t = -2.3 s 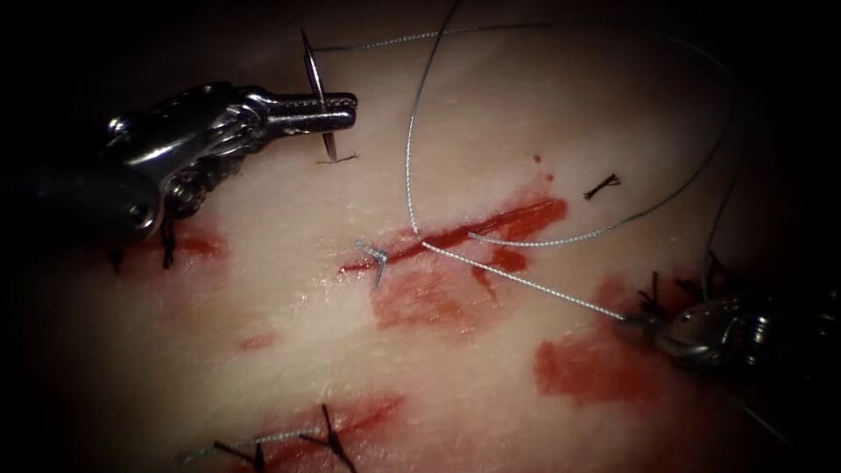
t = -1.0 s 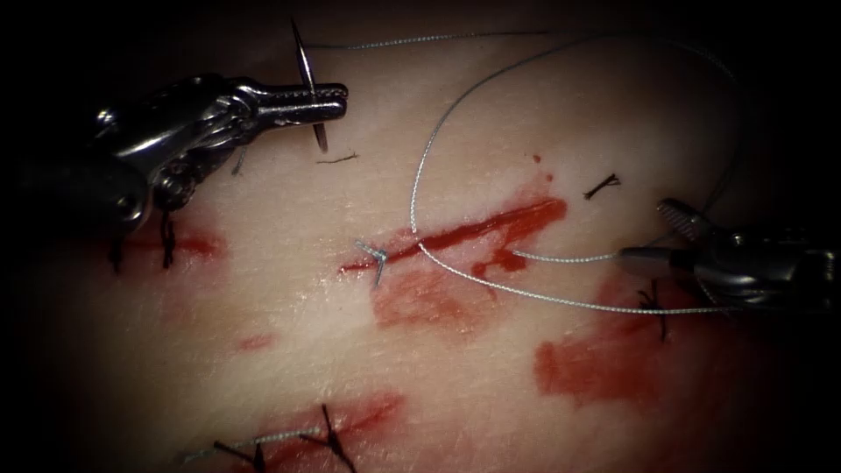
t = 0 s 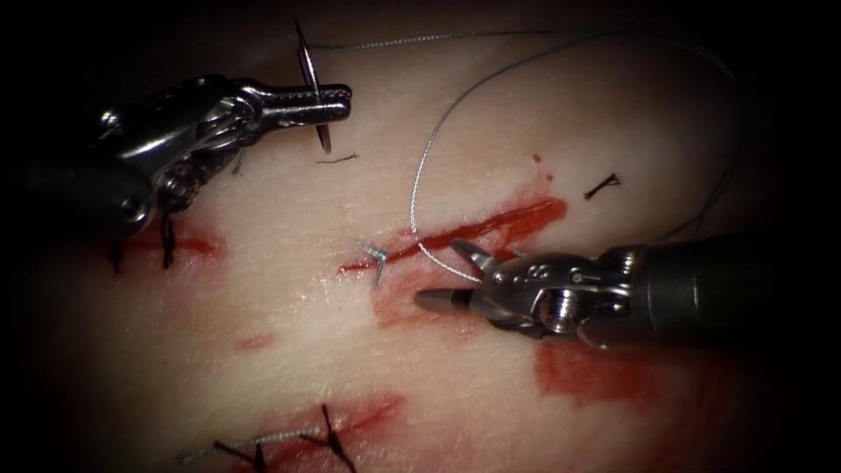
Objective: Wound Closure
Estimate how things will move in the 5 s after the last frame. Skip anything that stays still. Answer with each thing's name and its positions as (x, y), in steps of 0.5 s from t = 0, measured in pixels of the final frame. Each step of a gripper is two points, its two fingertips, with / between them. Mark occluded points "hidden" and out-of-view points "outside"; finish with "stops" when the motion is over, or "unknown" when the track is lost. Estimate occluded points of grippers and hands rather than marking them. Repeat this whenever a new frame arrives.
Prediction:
pale blue braided suture thread: (547, 145) (547, 142) (552, 160) (552, 162) (552, 166) (548, 179) (528, 162) (523, 146) (527, 159) (523, 166) (519, 172)
right gripper: (453, 243)/(415, 300) (470, 273)/(465, 282) (645, 322)/(643, 330) (752, 331)/(749, 340) (771, 309)/(763, 325) (689, 212)/(660, 258) (457, 231)/(420, 291) (444, 240)/(433, 258) (466, 249)/(461, 259) (539, 284)/(534, 295) (615, 319)/(610, 329)

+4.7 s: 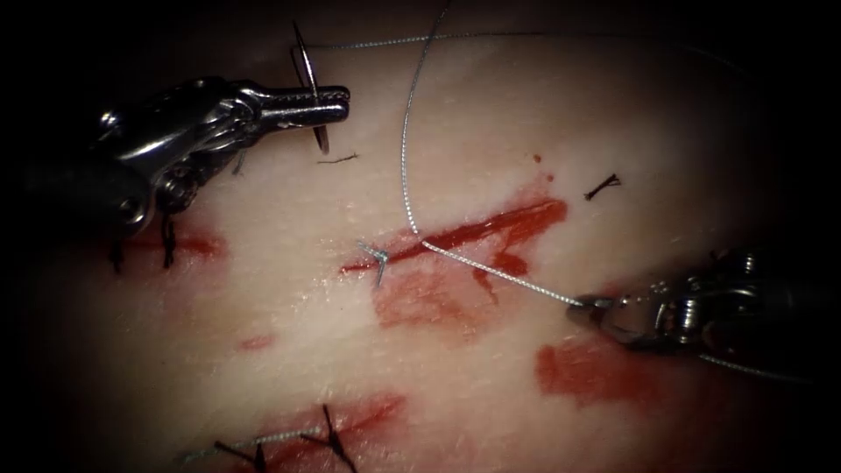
curved metal suture needle: (311, 87) (311, 87) (310, 88) (309, 89) (312, 95) (324, 107) (382, 166) (446, 226) (455, 239) (464, 244) (462, 231)
pale blue braided suture thread: (520, 168) (518, 175) (516, 182) (514, 189) (511, 192) (508, 192) (494, 206) (484, 221) (486, 221) (489, 221) (494, 221)
left gripper: (348, 93)/(347, 113) (347, 93)/(345, 113) (345, 93)/(344, 113) (344, 94)/(342, 114) (351, 111)/(350, 131) (373, 149)/(372, 170) (424, 231)/(420, 254) (477, 305)/(469, 330) (488, 320)/(480, 344) (498, 312)/(489, 352) (482, 244)/(466, 362)
right gripper: (573, 301)/(568, 311) (643, 331)/(638, 340) (712, 361)/(708, 369) (765, 379)/(761, 387) (775, 360)/(771, 369) (760, 306)/(757, 320) (660, 228)/(659, 246) (536, 197)/(542, 214) (486, 214)/(503, 226) (449, 209)/(461, 220) (448, 182)/(451, 193)

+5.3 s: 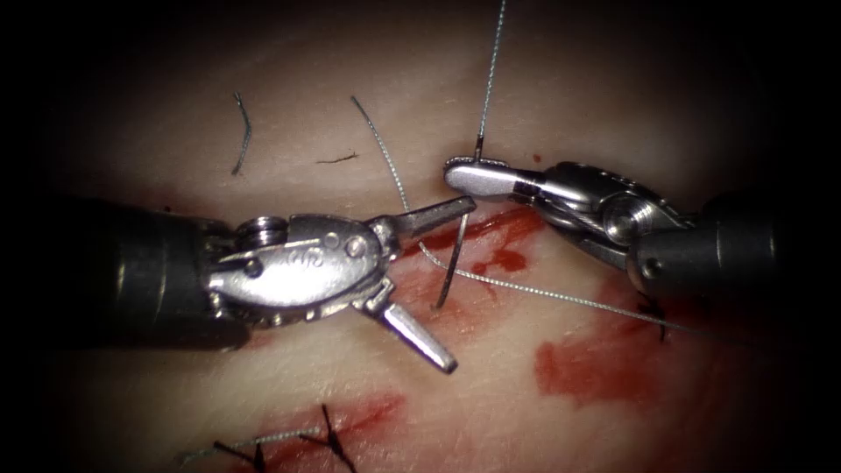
curved metal suture needle: (461, 223) (467, 208) (471, 177) (476, 146) (478, 125) (467, 144) (450, 161) (434, 176) (427, 191) (417, 200) (415, 207)
pale blue braided suture thread: (497, 221) (513, 218) (521, 221) (529, 224) (537, 225) (543, 221) (553, 213) (560, 207) (555, 212) (548, 213) (545, 214)
left gripper: (473, 204)/(452, 368) (363, 130)/(381, 181) (382, 176)/(394, 212) (402, 222)/(406, 243) (418, 257)/(416, 266) (417, 250)/(415, 258) (413, 245)/(411, 253) (406, 244)/(403, 252) (405, 252)/(401, 261) stops
right gripper: (447, 166)/(445, 176) (482, 138)/(480, 156) (493, 109)/(489, 129) (503, 81)/(497, 101) (507, 62)/(501, 83) (488, 82)/(484, 105) (461, 101)/(457, 124) (433, 117)/(430, 139) (415, 135)/(415, 155) (394, 150)/(397, 169) (389, 158)/(393, 177)

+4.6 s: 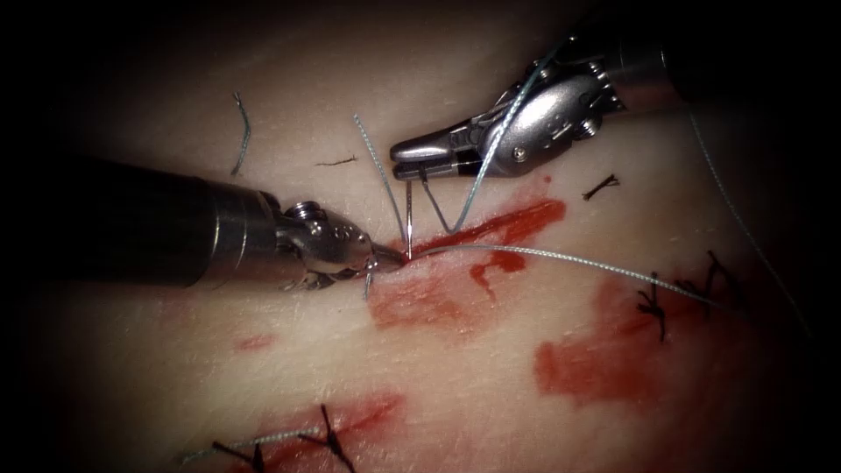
curved metal suture needle: (415, 201) (415, 208) (414, 214) (414, 211) (414, 206) (413, 199) (414, 208) (415, 214) stops
right gripper: (390, 152)/(394, 172) (389, 159)/(393, 179) (388, 164)/(392, 184) (388, 162)/(392, 182) (388, 158)/(392, 178) (382, 147)/(387, 166) (381, 155)/(387, 175) (384, 162)/(390, 183) stops

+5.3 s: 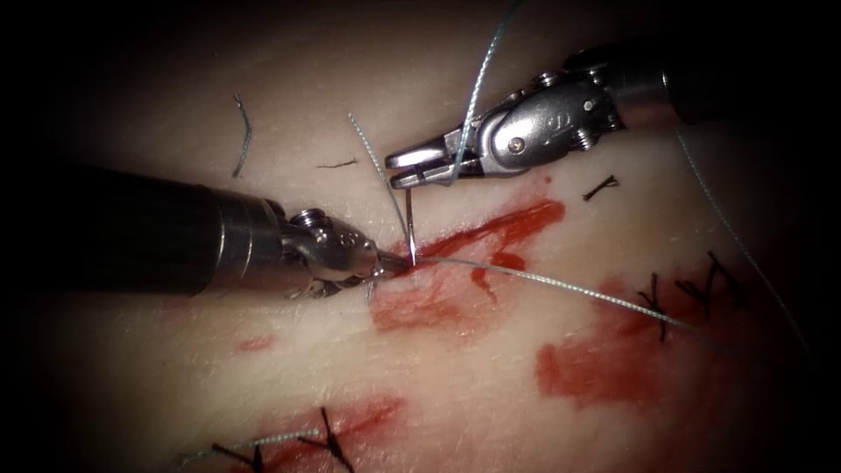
curved metal suture needle: (413, 214) (413, 213) (418, 221) (423, 228) (427, 235) (426, 241) (431, 243) (438, 245) (445, 247) (364, 190) (342, 167)
pale blue braided suture thread: (541, 208) (541, 206) (547, 213) (542, 209) (537, 206) (536, 203) (539, 193) (542, 180) (546, 168) (538, 195) (529, 200)
left gripper: (409, 261)/(406, 271) (409, 261)/(406, 271) (414, 263)/(410, 273) (405, 237)/(402, 249) (396, 211)/(394, 226) (413, 253)/(390, 300) (433, 257)/(411, 299) (453, 248)/(439, 274) (472, 238)/(467, 249) (387, 127)/(390, 145) (370, 106)/(375, 125)
right gripper: (388, 160)/(392, 183) (386, 160)/(392, 181) (398, 164)/(402, 185) (404, 177)/(407, 195) (410, 191)/(412, 206) (410, 199)/(413, 215) (424, 185)/(422, 214) (441, 165)/(435, 210) (458, 145)/(447, 206) (450, 94)/(445, 117) (402, 128)/(402, 143)

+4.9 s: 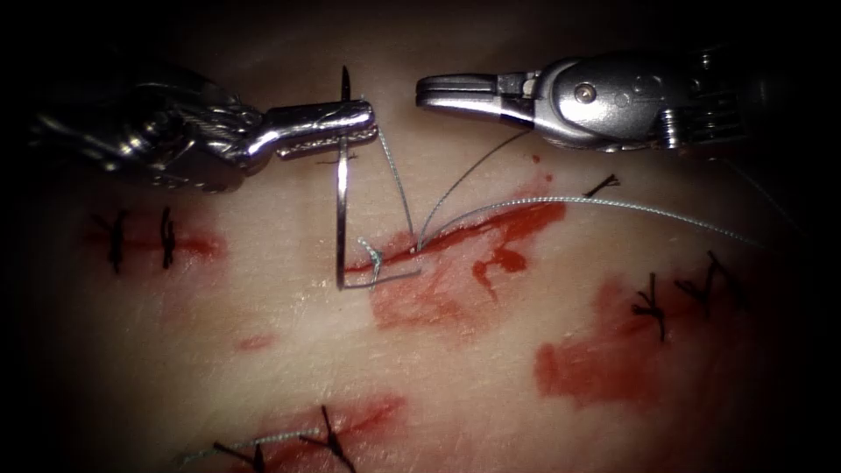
curved metal suture needle: (343, 179) (336, 121) hidden hidden hidden (300, 95) (295, 95) stops
pale blue braided suture thread: (534, 204) (513, 187) (460, 229) (464, 270) (449, 256) (451, 263) (459, 264) (467, 265) (465, 269) (457, 274) (448, 280)
left gripper: (371, 110)/(376, 131) (367, 88)/(369, 99) outside outside outside (329, 87)/(324, 105) (324, 88)/(318, 106) stops
right gripper: (419, 85)/(418, 101) (332, 297)/(339, 309) (409, 438)/(417, 449) (554, 454)/(562, 456) (529, 357)/(522, 372) (513, 284)/(482, 313) (599, 307)/(580, 328) (686, 329)/(678, 342) (671, 328)/(662, 344) (589, 313)/(569, 336) (507, 297)/(476, 329)

